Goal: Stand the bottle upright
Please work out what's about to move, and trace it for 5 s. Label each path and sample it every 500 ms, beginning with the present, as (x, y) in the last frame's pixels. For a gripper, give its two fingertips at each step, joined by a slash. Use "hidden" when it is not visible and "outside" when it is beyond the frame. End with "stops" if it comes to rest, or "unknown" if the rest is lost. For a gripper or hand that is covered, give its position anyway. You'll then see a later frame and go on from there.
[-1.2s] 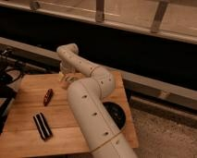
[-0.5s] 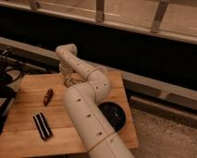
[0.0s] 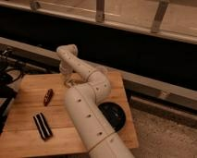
white labeled bottle: (73, 82) (72, 81) (70, 80) (69, 79) (67, 78) (66, 77) (64, 76) (63, 75) stops
robot's right gripper: (63, 81)/(64, 81) (63, 78)/(63, 78) (57, 70)/(58, 70) (55, 69)/(56, 68) (53, 68)/(54, 67) (53, 67)/(53, 66) (53, 66)/(53, 66) (53, 65)/(53, 65) stops

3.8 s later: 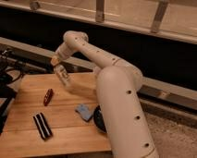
robot's right gripper: (52, 64)/(52, 64) (51, 63)/(52, 63) (52, 64)/(52, 64) (51, 65)/(52, 65) (51, 66)/(52, 65) (51, 67)/(52, 66) (51, 68)/(52, 67) (51, 66)/(52, 65) (53, 65)/(53, 64) (55, 67)/(56, 67) (54, 67)/(54, 67)

